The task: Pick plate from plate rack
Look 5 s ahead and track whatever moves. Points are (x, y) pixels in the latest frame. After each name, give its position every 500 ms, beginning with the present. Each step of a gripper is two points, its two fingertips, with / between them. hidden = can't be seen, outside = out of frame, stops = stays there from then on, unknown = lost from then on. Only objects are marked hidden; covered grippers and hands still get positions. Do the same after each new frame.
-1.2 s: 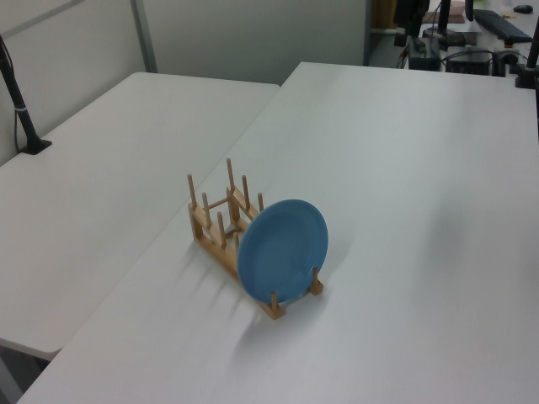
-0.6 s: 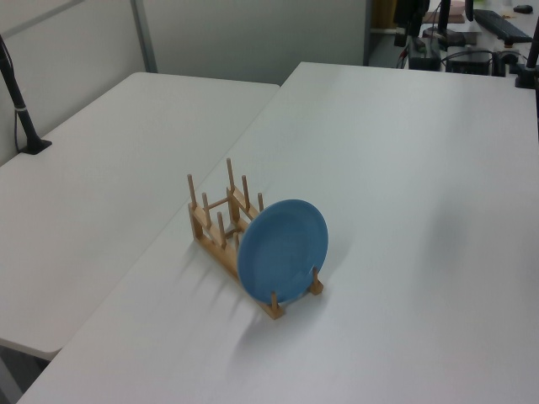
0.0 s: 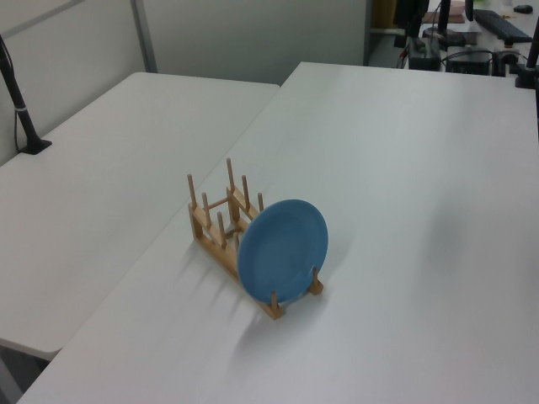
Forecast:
blue plate: (282, 252) (282, 252) (282, 252) (282, 252) (282, 252) (282, 252) (282, 252) (278, 251) (272, 247) (262, 211) (299, 162)
gripper: (412, 37)/(399, 48) (407, 43)/(407, 56) (396, 57)/(405, 72) (365, 77)/(370, 99) (333, 134)/(330, 167) (315, 159)/(308, 195) (309, 177)/(303, 210) (302, 198)/(298, 216) (299, 207)/(299, 210) (294, 176)/(293, 178) (322, 126)/(321, 129)

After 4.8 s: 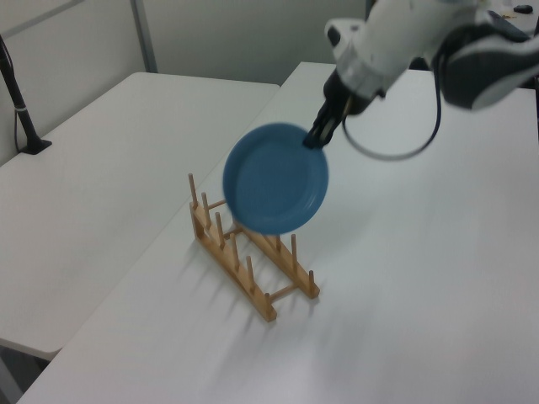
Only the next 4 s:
blue plate: (275, 178) (335, 138) (386, 112) (398, 148) (397, 174) (396, 181) stops
gripper: (307, 144)/(305, 147) (351, 100)/(351, 102) (388, 81)/(388, 82) (401, 116)/(402, 117) (401, 148)/(401, 148) (400, 154)/(401, 157) (394, 119)/(390, 130) (410, 59)/(392, 68) (424, 40)/(401, 48)

